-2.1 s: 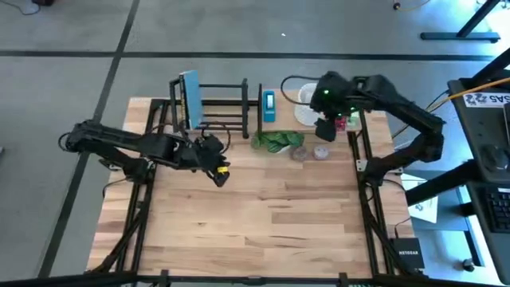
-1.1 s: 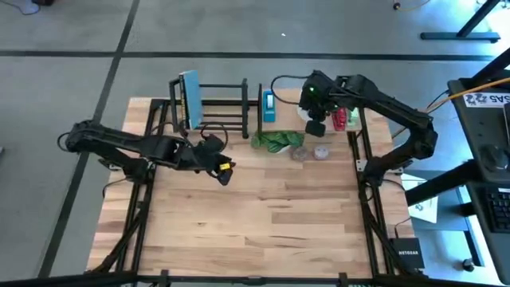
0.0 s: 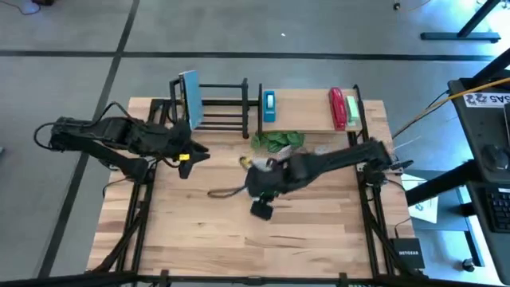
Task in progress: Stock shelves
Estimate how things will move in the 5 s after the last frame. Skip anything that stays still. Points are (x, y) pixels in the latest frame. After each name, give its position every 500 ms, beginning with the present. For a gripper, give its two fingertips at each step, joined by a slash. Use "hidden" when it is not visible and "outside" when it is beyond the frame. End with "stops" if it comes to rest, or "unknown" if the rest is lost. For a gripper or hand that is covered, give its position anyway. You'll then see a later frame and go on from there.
white round organizer cup: (261, 174) (252, 188) (248, 196) stops
red stapler: (337, 108) (337, 108) (337, 108) (337, 108) (337, 108) (337, 108) (337, 108) (337, 108) (336, 108) (334, 107) (320, 161)
left gripper: (210, 156)/(209, 150) (207, 167)/(206, 161) (207, 172)/(206, 166) (207, 172)/(206, 166) (209, 167)/(206, 161) (209, 159)/(207, 153) (212, 149)/(209, 143) (214, 137)/(211, 132) (216, 129)/(213, 124) (218, 129)/(215, 124) (221, 139)/(217, 133)
right gripper: (261, 180)/(261, 175) (252, 195)/(250, 190) (247, 200)/(245, 195) (247, 196)/(245, 183) (279, 155)/(276, 144) (318, 125)/(323, 115) (329, 109)/(342, 104) (329, 105)/(344, 103) (331, 104)/(342, 103) (328, 102)/(339, 99) (313, 156)/(323, 152)

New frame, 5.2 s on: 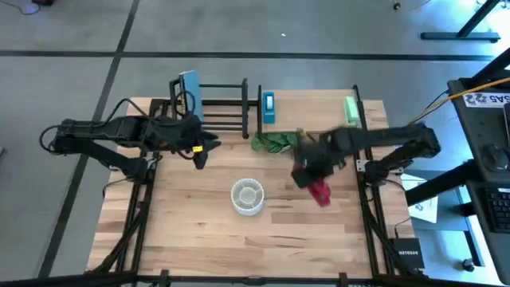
red stapler: (314, 183) (341, 220) (357, 219) (356, 217) stops
right gripper: (307, 178)/(316, 174) (333, 215)/(344, 211) (350, 214)/(361, 211) (349, 212)/(360, 210) (345, 213)/(360, 210) (343, 195)/(359, 191) (343, 167)/(355, 160) (342, 138)/(351, 129) (342, 122)/(352, 115) (342, 116)/(356, 112) (342, 112)/(357, 110)

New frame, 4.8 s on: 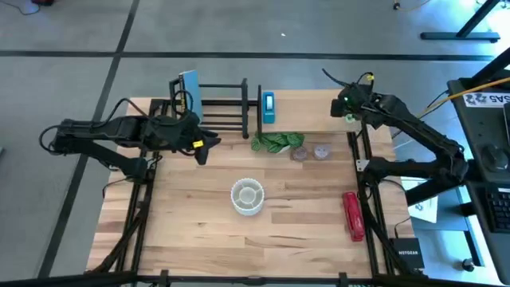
mint green stapler: (351, 110) hidden hidden (333, 119) (321, 198) (332, 208) (338, 214) stops
right gripper: (342, 112)/(358, 110) (343, 112)/(356, 111) (343, 111)/(354, 108) (336, 126)/(340, 116) (323, 204)/(329, 195) (329, 215)/(339, 210) (328, 220)/(337, 217) (314, 218)/(320, 210) (301, 216)/(303, 204) (289, 183)/(295, 173) (313, 175)/(317, 163)

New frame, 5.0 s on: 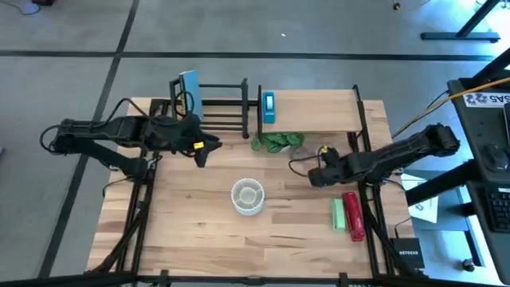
right gripper: (313, 175)/(317, 163) (314, 171)/(317, 158) (312, 163)/(315, 149) (308, 159)/(311, 145) (307, 157)/(310, 143) (306, 155)/(309, 141) (304, 154)/(307, 140) stops

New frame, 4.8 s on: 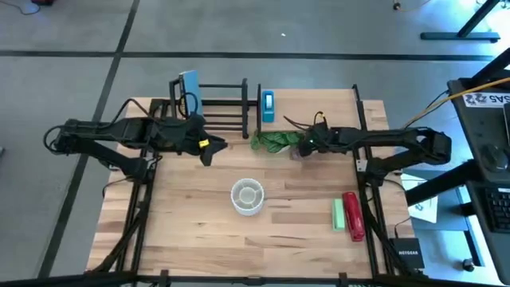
small pale lavender jar: hidden hidden (315, 147) (315, 147) (315, 147) (315, 147) (315, 147) (315, 147) (314, 152) (312, 161) (312, 178)
right gripper: (301, 153)/(304, 140) (302, 154)/(305, 141) (306, 155)/(309, 142) (309, 165)/(313, 152) (309, 170)/(313, 158) (307, 166)/(313, 153) (306, 158)/(315, 147) (307, 154)/(317, 144) (307, 159)/(317, 148) (307, 167)/(316, 155) (309, 184)/(314, 171)

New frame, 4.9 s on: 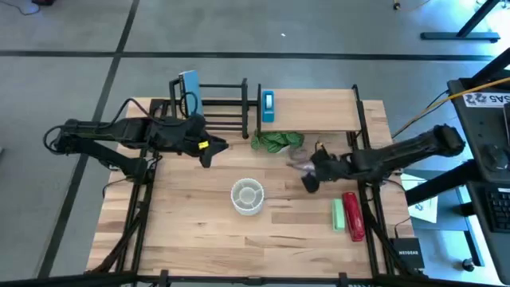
small pale lavender jar: (311, 167) (316, 218) (314, 232) (307, 238) stops
small brownish clear jar: (299, 153) (299, 153) (299, 153) (299, 153) (299, 153) (299, 153) (299, 153) (299, 153) (304, 170) (314, 199) (325, 212)
right gripper: (307, 174)/(315, 161) (318, 226)/(312, 212) (319, 238)/(310, 224) (319, 238)/(306, 222) (310, 213)/(305, 200) (301, 189)/(304, 177) (292, 165)/(304, 155) (292, 160)/(303, 149) (301, 177)/(307, 164) (313, 206)/(314, 191) (326, 219)/(323, 205)

